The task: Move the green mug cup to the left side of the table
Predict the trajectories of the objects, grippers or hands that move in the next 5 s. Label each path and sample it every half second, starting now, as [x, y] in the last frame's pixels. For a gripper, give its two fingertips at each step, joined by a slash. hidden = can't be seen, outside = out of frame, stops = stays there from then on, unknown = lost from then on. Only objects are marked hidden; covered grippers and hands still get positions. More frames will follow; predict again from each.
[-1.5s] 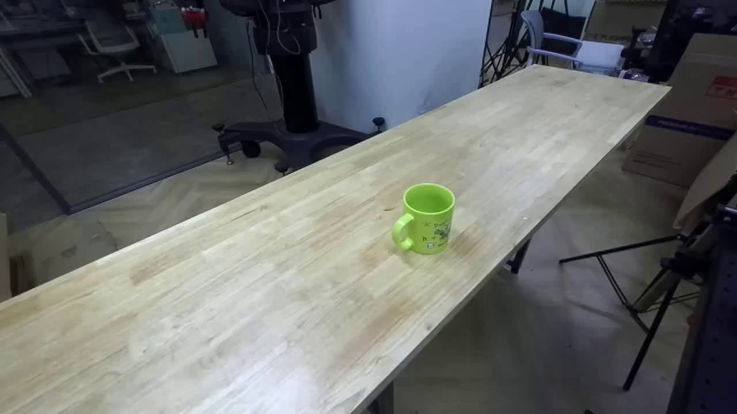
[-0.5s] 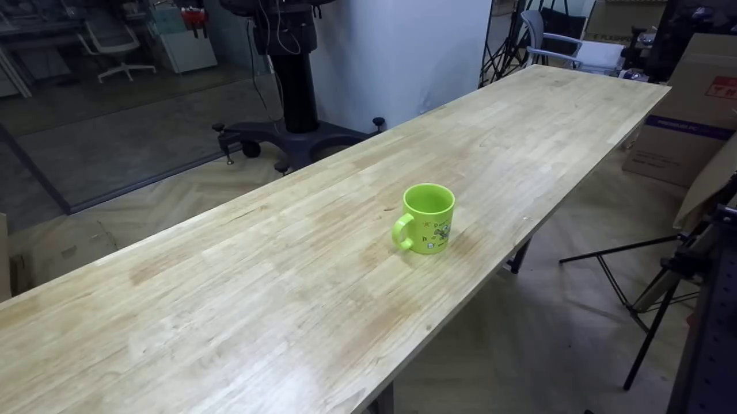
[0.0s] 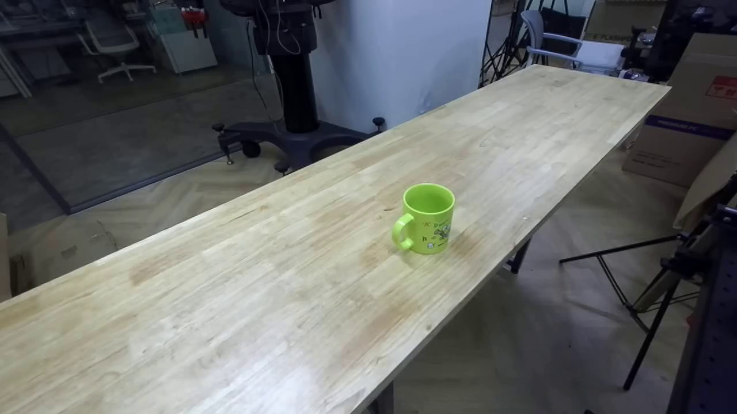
gripper: outside outside outside [537, 12]/[514, 26] [498, 26]/[473, 51] [491, 44]/[471, 70] [444, 86]/[432, 113] [430, 104]/[418, 129] [464, 132]/[453, 153] [467, 131]/[456, 155] [465, 141]/[455, 166]

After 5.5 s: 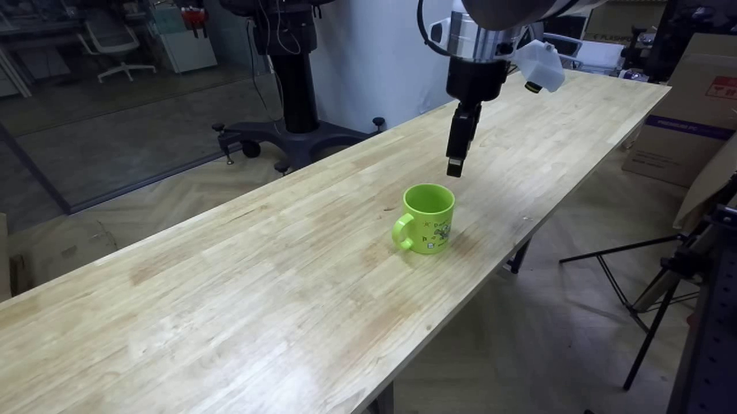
green mug: [426, 219] [426, 219] [426, 219] [430, 215] [420, 215] [412, 190] [413, 160] [411, 156] [407, 161] [408, 168] [412, 173]
gripper: [463, 149]/[454, 174] [446, 161]/[440, 186] [434, 178]/[430, 199] [427, 189]/[427, 198] [422, 194]/[422, 196] [419, 167]/[419, 170] [424, 140]/[423, 143] [423, 133]/[421, 136] [413, 142]/[412, 144] [414, 149]/[414, 151] [418, 152]/[418, 154]

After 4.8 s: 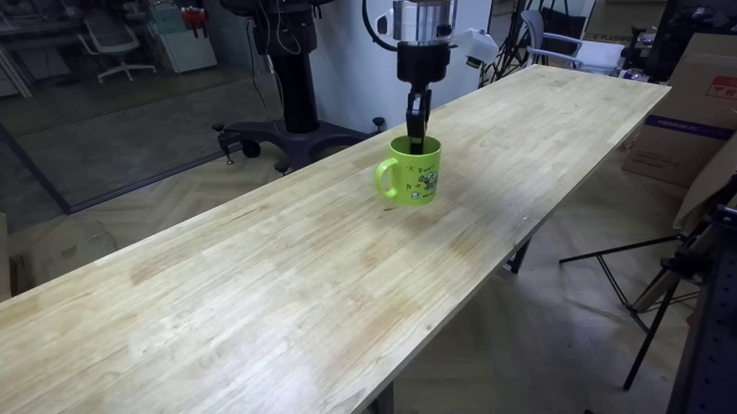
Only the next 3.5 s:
green mug: [411, 171] [413, 175] [415, 179] [406, 167] [397, 157] [387, 161] [382, 163] [381, 163]
gripper: [417, 151]/[417, 154] [420, 154]/[419, 156] [421, 160]/[421, 162] [410, 146]/[409, 149] [410, 141]/[409, 143] [401, 147]/[399, 149] [397, 151]/[394, 152] [396, 139]/[384, 147]

